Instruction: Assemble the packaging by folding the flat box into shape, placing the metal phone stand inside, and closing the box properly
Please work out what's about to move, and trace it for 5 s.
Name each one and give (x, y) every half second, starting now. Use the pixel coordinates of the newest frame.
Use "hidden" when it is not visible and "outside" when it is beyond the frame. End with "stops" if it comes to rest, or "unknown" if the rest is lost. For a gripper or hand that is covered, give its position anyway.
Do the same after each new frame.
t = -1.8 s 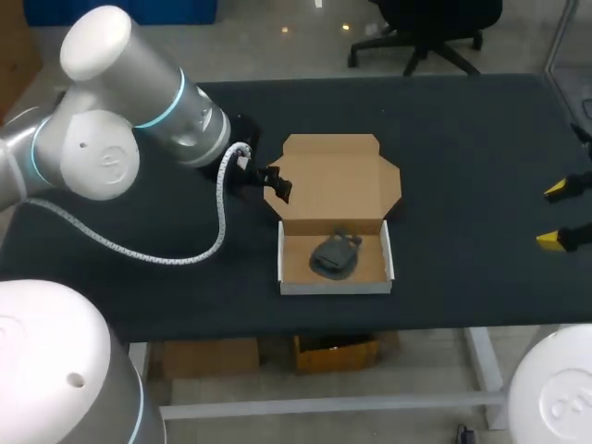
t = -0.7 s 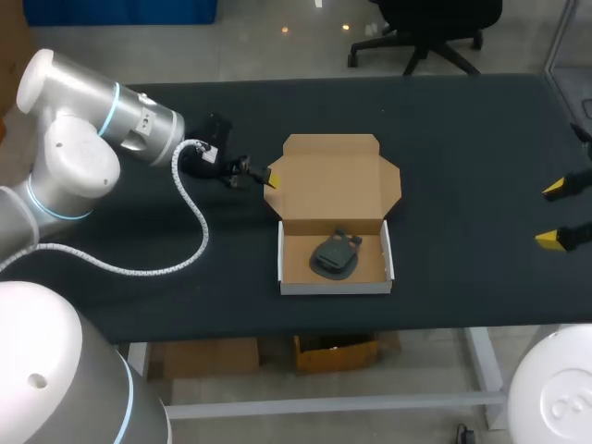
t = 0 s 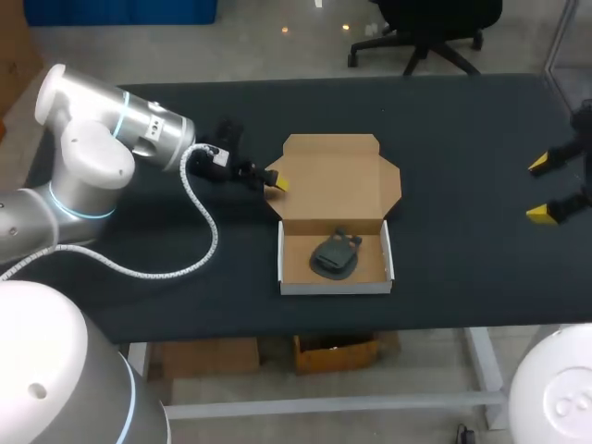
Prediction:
robot's left gripper: (275, 184) (282, 184) (284, 184) (287, 184) (288, 184) (284, 184) (284, 184) (284, 184) (283, 184) (284, 188) (283, 193)
robot's right gripper: (537, 188) (528, 180) (525, 176) (525, 176) (525, 176) (525, 174) (524, 158) (496, 135) (483, 128) (481, 129) (474, 128)

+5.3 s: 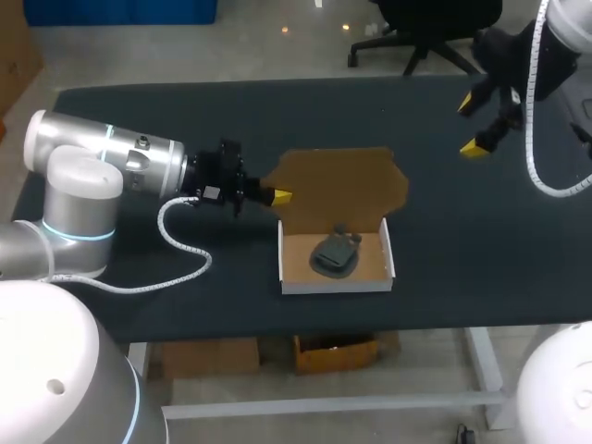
robot's right gripper: (468, 127) (466, 126) (462, 125) (442, 111) (409, 93) (379, 97) (349, 113) (337, 133) (335, 141) (338, 144) (337, 150)

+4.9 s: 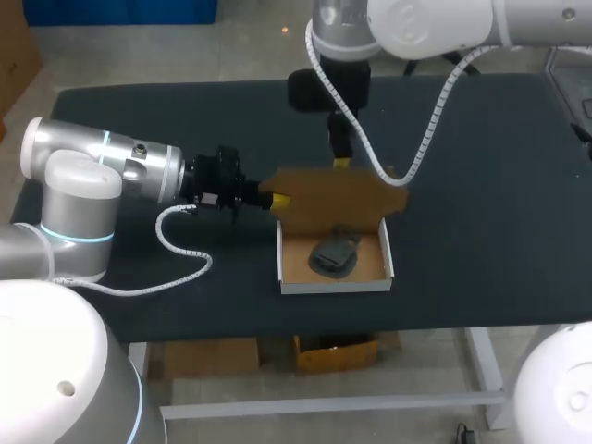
robot's right gripper: (337, 149) (337, 156) (336, 160) (334, 165) (333, 169) (331, 170) (329, 169) (330, 171) (330, 164) (339, 145) (349, 136)

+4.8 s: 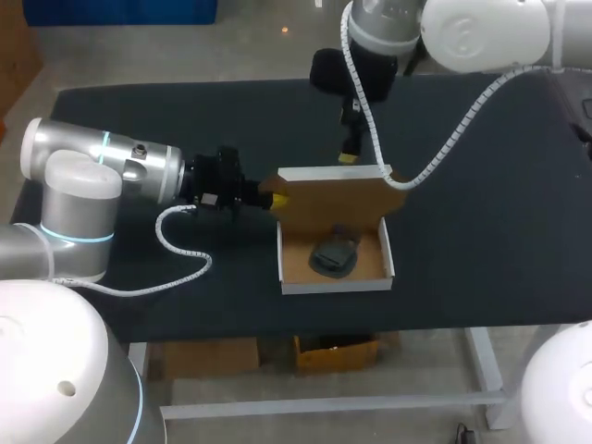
cardboard box: (335, 226) (335, 226) (333, 231) (331, 236) (329, 241) (329, 244) stops
robot's left gripper: (282, 196) (282, 196) (280, 196) (280, 203) (278, 207) (279, 210) (279, 210) (278, 216) stops
robot's right gripper: (346, 136) (349, 137) (366, 136) (374, 147) (383, 161) (385, 165) (384, 170) (398, 182) (397, 184) (386, 193) (387, 204)

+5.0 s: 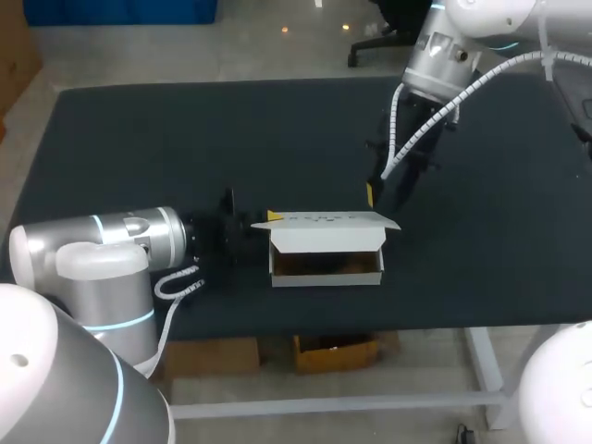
robot's left gripper: (275, 219) (276, 220) (274, 221) (269, 221) (245, 229) (225, 231) (211, 222) (212, 214) (226, 208) (231, 196) (233, 193)
robot's right gripper: (387, 204) (390, 218) (388, 222) (387, 225) (387, 227) (387, 228) (387, 229) (387, 231) (387, 231) (389, 234) (390, 237)

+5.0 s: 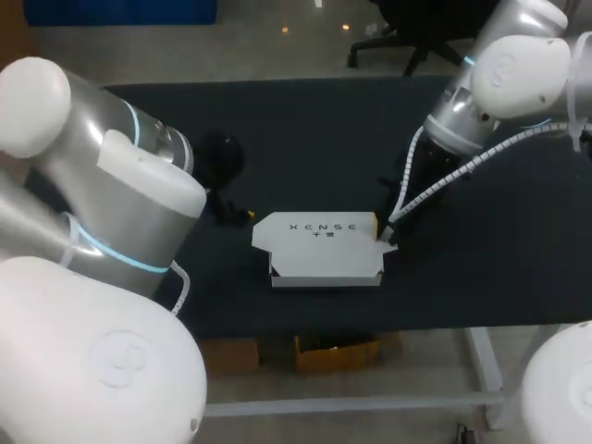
robot's left gripper: (233, 193) (234, 192) (249, 198) (255, 200) (254, 199) (263, 204) (267, 208) (266, 213) (266, 213) (266, 209) (269, 217)

